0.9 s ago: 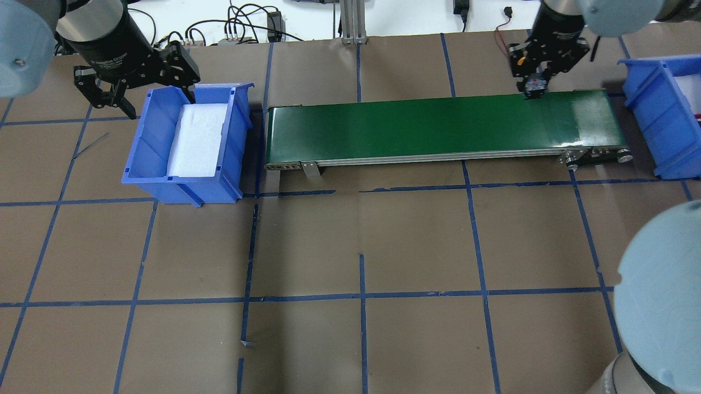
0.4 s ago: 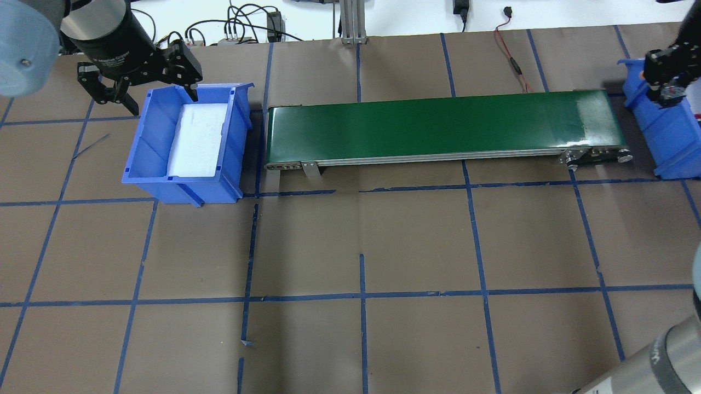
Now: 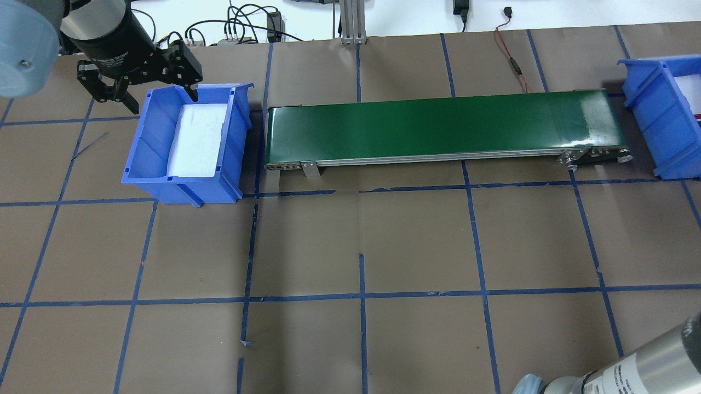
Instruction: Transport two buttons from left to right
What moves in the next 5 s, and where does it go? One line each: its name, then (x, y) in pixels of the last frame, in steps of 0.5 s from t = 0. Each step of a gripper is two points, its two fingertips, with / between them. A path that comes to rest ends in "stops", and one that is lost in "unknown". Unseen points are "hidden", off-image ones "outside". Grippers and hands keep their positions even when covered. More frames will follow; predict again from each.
robot's left gripper: (141, 109)/(195, 98) (141, 109)/(195, 97) (150, 110)/(204, 98) (160, 109)/(214, 99) stops
robot's right gripper: outside outside outside (695, 80)/outside (678, 89)/(693, 86) (681, 91)/(697, 88) (679, 91)/outside (682, 87)/outside outside (634, 23)/(671, 12) (538, 18)/(584, 8)

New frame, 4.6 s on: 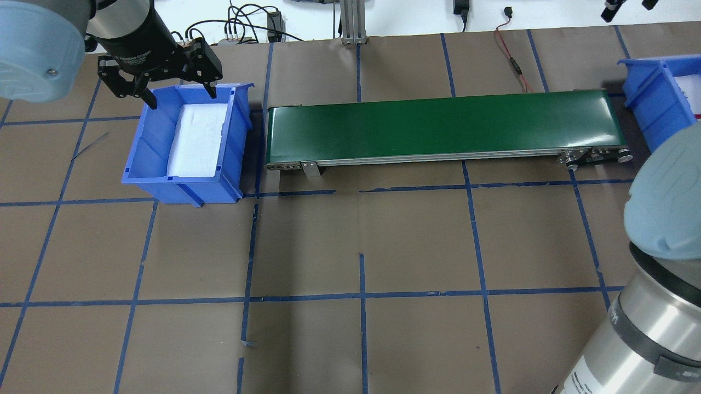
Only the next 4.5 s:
robot's right gripper: (619, 19)/(657, 8) (529, 22)/(576, 12) (510, 73)/(566, 63) (522, 125)/(583, 114) (518, 145)/(579, 133) (512, 141)/(572, 128) (508, 121)/(567, 108) (512, 117)/(570, 105) stops

